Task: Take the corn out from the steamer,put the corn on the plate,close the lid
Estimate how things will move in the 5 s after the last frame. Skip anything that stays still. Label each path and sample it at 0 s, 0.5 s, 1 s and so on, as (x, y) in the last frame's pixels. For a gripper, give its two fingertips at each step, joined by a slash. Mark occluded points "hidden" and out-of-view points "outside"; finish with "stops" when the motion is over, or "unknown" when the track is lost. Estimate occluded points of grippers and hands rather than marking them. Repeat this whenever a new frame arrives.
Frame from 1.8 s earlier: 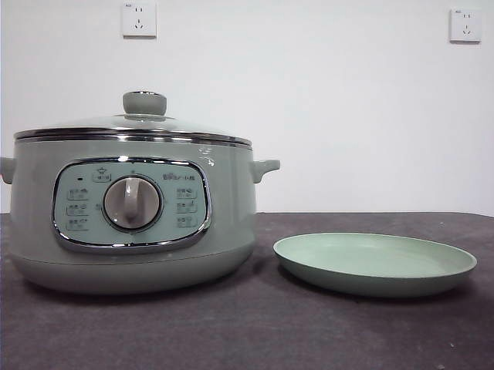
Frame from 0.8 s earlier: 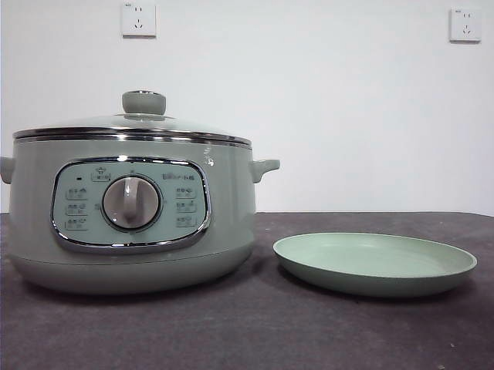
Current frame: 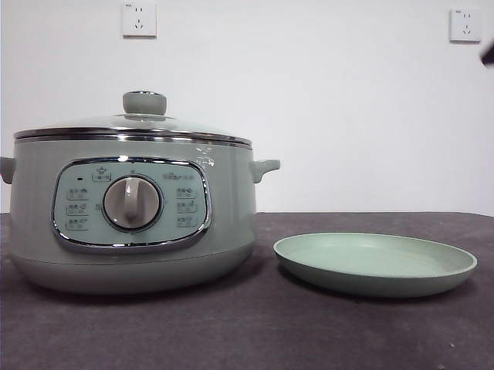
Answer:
left gripper: outside outside (21, 34)/(49, 2) (78, 66)/(118, 42) (122, 100)/(172, 87) (127, 112)/(171, 109) outside outside outside outside outside
right gripper: (481, 57)/(484, 64) (428, 16)/(437, 33) (421, 0)/(453, 74) (417, 6)/(458, 78) (414, 12)/(464, 82) (415, 14)/(464, 82) (389, 5)/(433, 53) (285, 0)/(333, 38) (178, 27)/(240, 67) (131, 133)/(194, 155) (122, 190)/(168, 195)

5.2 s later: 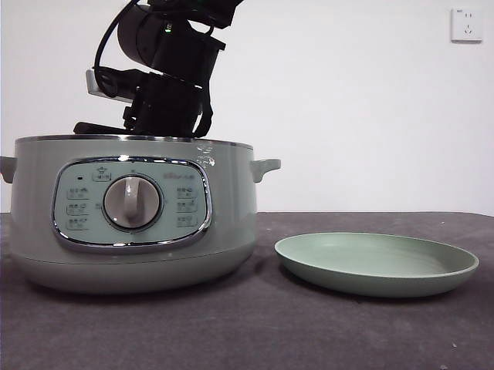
glass steamer lid: hidden hidden hidden hidden hidden (73, 0) (73, 0) (68, 0) (96, 35) (133, 107) (130, 118)
yellow corn cob: hidden (159, 112) (277, 31) (398, 82) (425, 159) (399, 207) (388, 245) (390, 254) stops
left gripper: outside outside outside outside outside outside outside outside (86, 9)/(130, 8) (132, 86)/(173, 87) (130, 102)/(169, 104)
right gripper: (127, 200)/(164, 199) (141, 123)/(171, 112) (259, 40)/(286, 26) (375, 96)/(400, 77) (398, 173)/(421, 156) (374, 217)/(398, 203) (365, 255)/(393, 242) (359, 252)/(401, 247) (369, 162)/(411, 168) (383, 100)/(424, 110) (393, 105)/(435, 113)

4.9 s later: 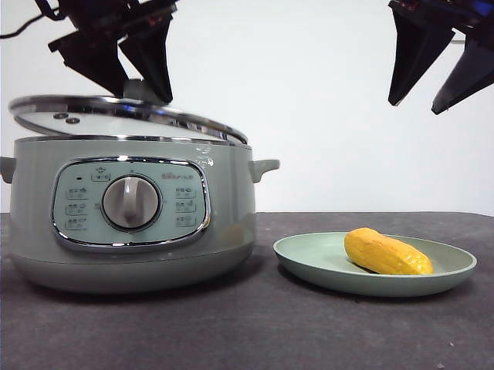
left gripper: (130, 100)/(169, 103) (128, 108)/(169, 107) (120, 106)/(172, 96) outside outside outside outside outside outside outside outside
right gripper: (393, 105)/(435, 113) (393, 105)/(435, 113) (400, 93)/(436, 100) (431, 44)/(439, 48) (445, 27)/(451, 32) (455, 21)/(460, 26) (458, 30)/(464, 36) (464, 42)/(470, 49) stops

